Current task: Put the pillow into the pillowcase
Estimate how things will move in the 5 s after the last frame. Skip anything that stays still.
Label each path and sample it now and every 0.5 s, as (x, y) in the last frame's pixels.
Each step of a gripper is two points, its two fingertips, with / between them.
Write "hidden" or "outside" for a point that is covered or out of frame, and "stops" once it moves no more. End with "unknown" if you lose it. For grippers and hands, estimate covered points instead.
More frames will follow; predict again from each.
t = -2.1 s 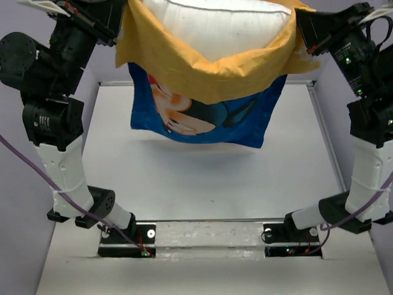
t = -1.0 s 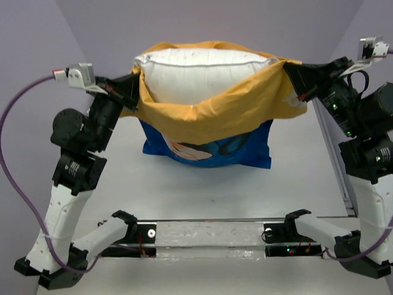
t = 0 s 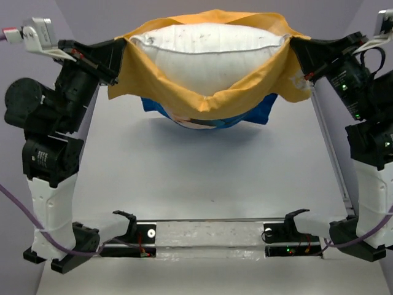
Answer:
white pillow: (206, 73) (216, 117) (202, 61) (201, 93) (197, 120) (196, 126) (196, 126) (196, 125) (196, 123) (195, 115) (195, 110)
blue and yellow Mickey Mouse pillowcase: (207, 73) (217, 121) (203, 66) (201, 95) (198, 123) (198, 129) (198, 129) (198, 129) (198, 127) (197, 123) (199, 118)
robot's left gripper: (124, 36)/(124, 36) (129, 41)/(129, 41) (137, 7)/(137, 7) (148, 123)/(148, 123) (159, 150)/(167, 151) (213, 171)/(220, 176) (210, 163)/(222, 171) (213, 159)/(225, 165) (214, 156)/(224, 162) (212, 138)/(223, 141) (220, 131)/(228, 134)
robot's right gripper: (294, 34)/(294, 34) (308, 31)/(308, 31) (262, 11)/(262, 11) (253, 100)/(253, 100) (262, 138)/(263, 138) (266, 126)/(270, 127) (244, 171)/(250, 173) (242, 165)/(247, 167) (245, 164)/(245, 164) (249, 173)/(249, 173) (257, 166)/(257, 166)

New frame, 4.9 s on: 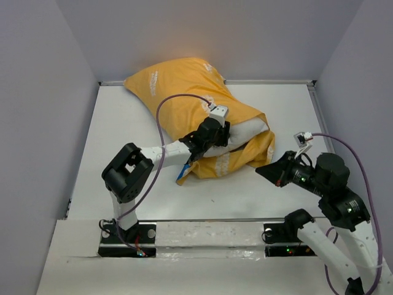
white pillow: (195, 109) (195, 111) (195, 111) (197, 111) (203, 110) (202, 111) (204, 112) (208, 113) (210, 116) (212, 120) (212, 120)
blue and yellow Mickey Mouse pillowcase: (199, 117) (199, 118) (199, 119) (201, 119) (208, 119) (207, 120) (210, 123) (212, 122) stops
robot's left gripper: (219, 131)/(228, 134) (217, 137)/(225, 139) (218, 137)/(226, 140) (219, 135)/(227, 137) (224, 134)/(231, 136) (209, 148)/(216, 150) (204, 149)/(211, 151) (210, 150)/(217, 152) (206, 144)/(217, 147) (180, 165)/(191, 166) (183, 165)/(196, 167)
robot's right gripper: (255, 169)/(255, 169) (251, 157)/(257, 158) (244, 149)/(250, 151) (256, 154)/(256, 154) (260, 147)/(260, 147) (262, 154)/(262, 154) (277, 159)/(277, 159) (250, 144)/(250, 144) (254, 138)/(261, 140) (223, 162)/(225, 161) (201, 181)/(212, 174)

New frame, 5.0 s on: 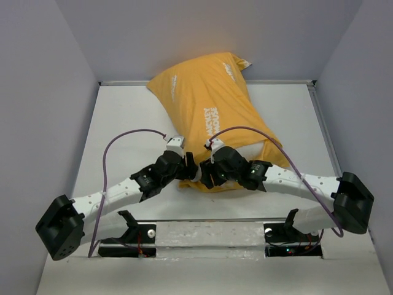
white pillow: (212, 120) (213, 119) (218, 117) (216, 119) (215, 120) (215, 120) (215, 120) (215, 120) (231, 115) (228, 120) (230, 123)
blue and yellow Mickey Mouse pillowcase: (214, 124) (214, 123) (220, 127) (221, 134) (221, 136) (222, 140) (222, 140) (223, 140) (237, 128) (234, 139) (239, 142)
robot's left gripper: (184, 165)/(197, 167) (195, 161)/(198, 161) (209, 154)/(210, 154) (194, 153)/(203, 155) (178, 142)/(193, 143) (182, 148)/(193, 149) (159, 133)/(174, 129) (146, 137)/(158, 131) (153, 142)/(166, 136) (170, 118)/(180, 110) (187, 101)/(194, 95)
robot's right gripper: (201, 180)/(212, 174) (210, 180)/(210, 180) (202, 189)/(202, 189) (212, 151)/(212, 151) (221, 151)/(238, 142) (255, 157)/(257, 156) (197, 165)/(215, 153) (196, 173)/(211, 159) (231, 146)/(231, 146) (235, 142)/(235, 142) (237, 151)/(237, 151)

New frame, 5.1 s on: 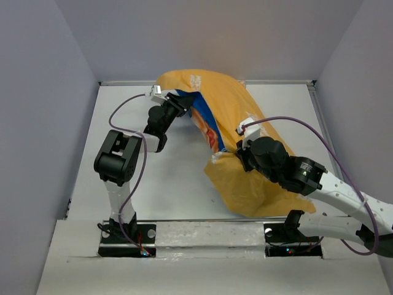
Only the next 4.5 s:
white pillow: (230, 123) (189, 139) (179, 173) (187, 155) (188, 148) stops
blue and yellow Mickey Mouse pillowcase: (239, 143) (196, 143) (183, 174) (189, 158) (189, 151) (188, 149) (190, 147) stops
robot's left gripper: (190, 98)/(193, 96) (150, 94)/(150, 94) (131, 110)/(131, 110) (149, 106)/(159, 99) (146, 107)/(160, 98) (146, 130)/(161, 121) (143, 132)/(157, 123) (130, 118)/(148, 115) (124, 137)/(143, 142) unknown
robot's right gripper: (237, 151)/(237, 151) (244, 153)/(244, 153) (239, 143)/(240, 143) (243, 94)/(258, 97) (231, 116)/(247, 114) (233, 107)/(244, 106) (275, 95)/(275, 95) (259, 90)/(277, 94) (279, 140)/(295, 133) unknown

